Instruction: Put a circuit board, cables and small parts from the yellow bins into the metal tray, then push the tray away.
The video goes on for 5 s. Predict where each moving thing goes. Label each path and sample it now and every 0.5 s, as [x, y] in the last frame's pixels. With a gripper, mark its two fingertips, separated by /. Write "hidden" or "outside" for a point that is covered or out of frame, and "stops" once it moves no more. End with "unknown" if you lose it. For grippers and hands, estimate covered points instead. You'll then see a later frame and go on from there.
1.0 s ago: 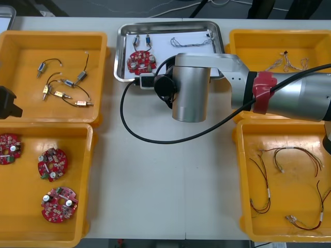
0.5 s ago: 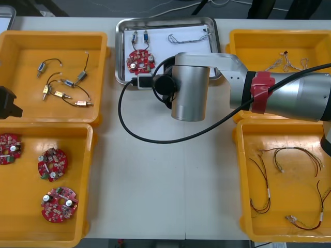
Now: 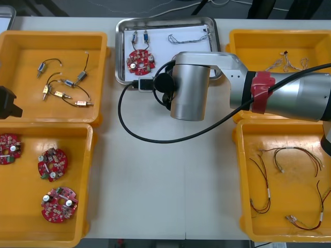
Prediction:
robot's right gripper: [172, 93]/[172, 77] [180, 103]/[182, 87] [204, 99]/[211, 81] [239, 110]/[250, 96] [284, 122]/[299, 113] [320, 140]/outside outside [325, 158]/outside [322, 156]/outside stops

